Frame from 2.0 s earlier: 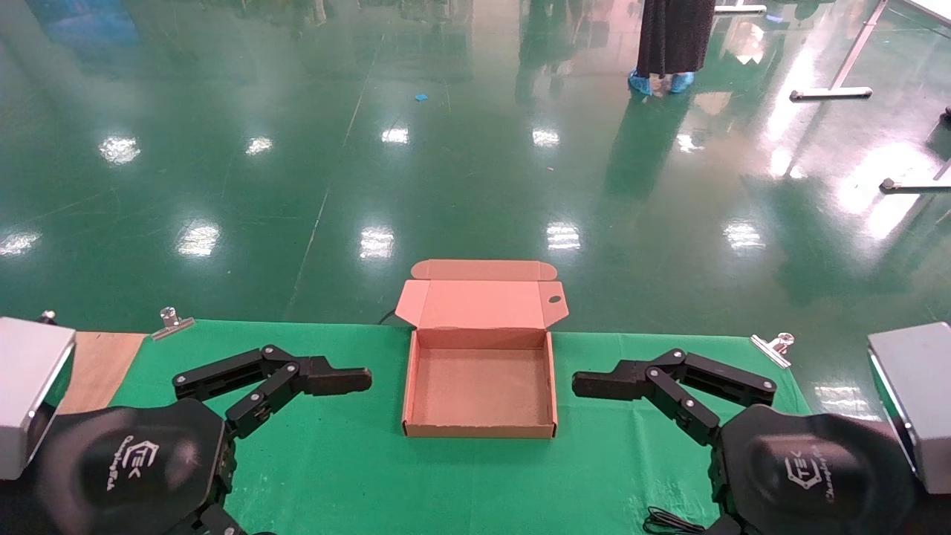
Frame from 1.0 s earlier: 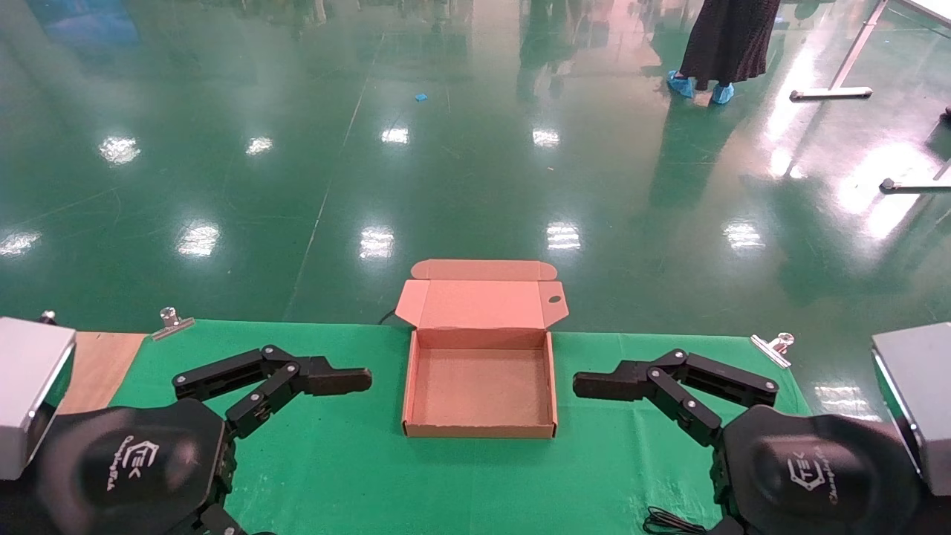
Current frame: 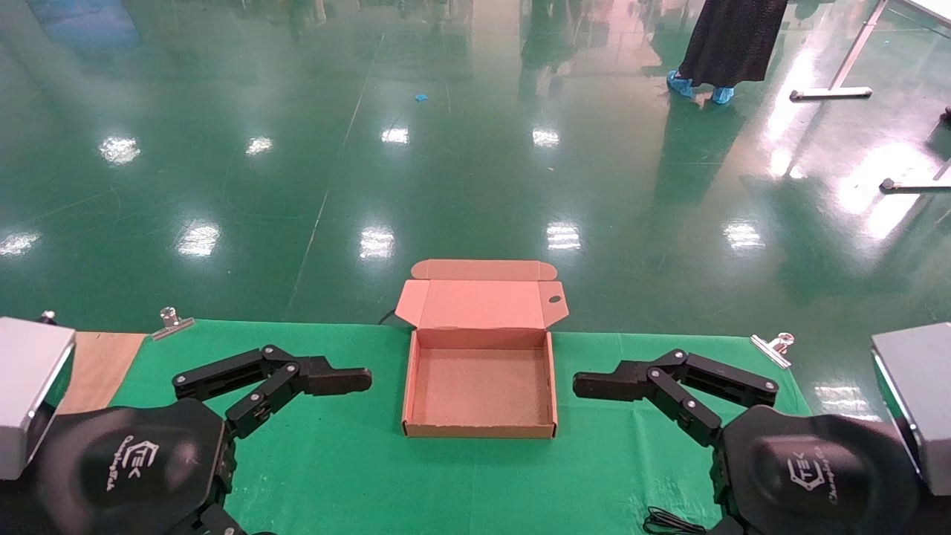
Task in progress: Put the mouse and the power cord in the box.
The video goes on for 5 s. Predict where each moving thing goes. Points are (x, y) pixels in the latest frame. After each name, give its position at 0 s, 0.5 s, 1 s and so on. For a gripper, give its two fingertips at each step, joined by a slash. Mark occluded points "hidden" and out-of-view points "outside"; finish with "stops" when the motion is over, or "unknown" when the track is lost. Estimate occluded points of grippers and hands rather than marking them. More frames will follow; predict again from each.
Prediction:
robot's left gripper: (352, 533)/(355, 397) outside/(357, 412) outside/(325, 471) outside/(239, 490) outside/(233, 499) outside/(233, 500) outside/(225, 508) outside/(227, 504) outside/(222, 493) outside/(220, 513) outside
robot's right gripper: outside/(584, 425) outside/(590, 471) outside/(669, 534) outside/(724, 506) outside/(699, 498) outside/(691, 473) outside/(682, 499) outside/(689, 490) outside/(689, 493) outside/(690, 505) (698, 534)/(694, 521)

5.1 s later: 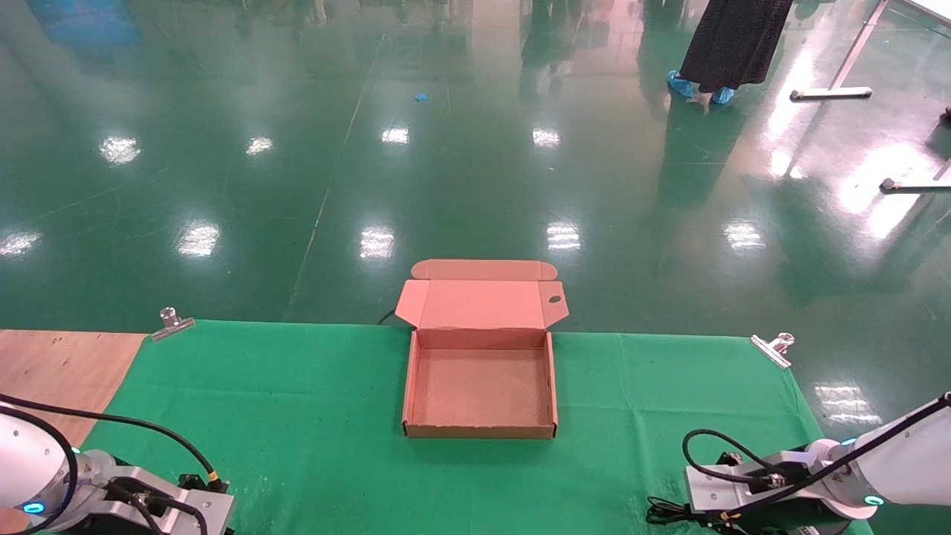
black bundled power cord: hidden (226, 507) (276, 411) (345, 320) (406, 272) (462, 250) (489, 320) (490, 362) (496, 367) (495, 382) (495, 394)
black wired mouse: (762, 517) (743, 502) (644, 419) (587, 341) (586, 290) (582, 257) (570, 295) (583, 337) (598, 344) (563, 323) (527, 309)
robot's left gripper: outside outside/(219, 521) (277, 406)/(283, 392) (372, 265)/(377, 252) (419, 201)/(422, 187) (457, 240)/(460, 228) (480, 311)/(483, 300) (493, 364)/(497, 354) (497, 372)/(502, 357) (492, 355)/(494, 321) (429, 328)/(425, 277)
robot's right gripper: (697, 533)/(695, 523) (684, 499)/(683, 493) (641, 395)/(639, 390) (589, 252)/(589, 247) (571, 193)/(571, 188) (574, 209)/(574, 205) (584, 267)/(583, 262) (595, 292)/(595, 287) (596, 303)/(595, 298) (568, 290)/(567, 286) (517, 276)/(516, 271)

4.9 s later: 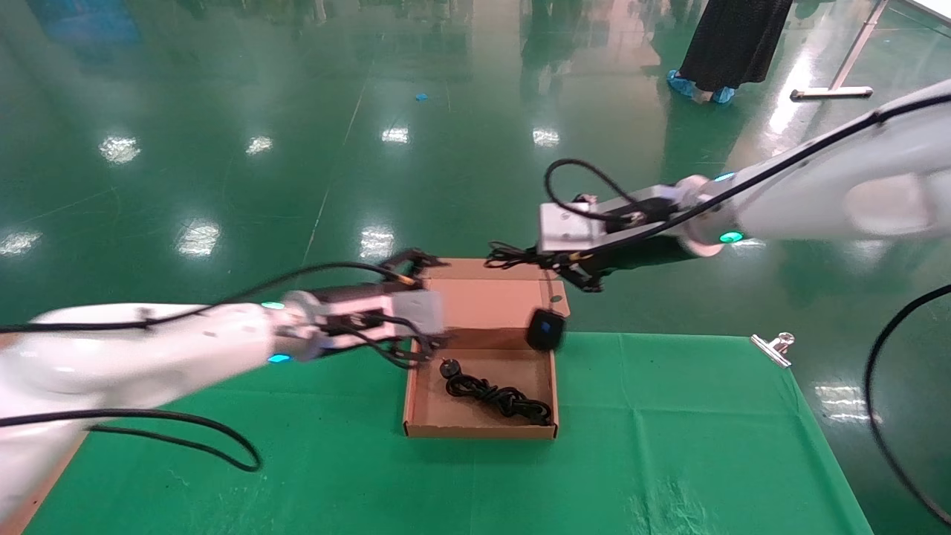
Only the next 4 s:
black wired mouse: (535, 306) (497, 320) (495, 349) (495, 363) (495, 376) stops
robot's left gripper: (445, 331)/(442, 282) (369, 331)/(357, 278) (337, 329)/(320, 276) (336, 327)/(318, 274) (338, 326)/(320, 274) (363, 320)/(338, 266) (380, 322)/(351, 261) (380, 360)/(356, 281) (361, 480)/(356, 361)
robot's right gripper: (528, 273)/(527, 269) (482, 308)/(482, 304) (484, 358)/(484, 354) (492, 375)/(492, 370) (491, 381)/(491, 368) (473, 412)/(479, 376) (470, 429)/(487, 369) (498, 444)/(518, 366) (562, 525)/(568, 402)

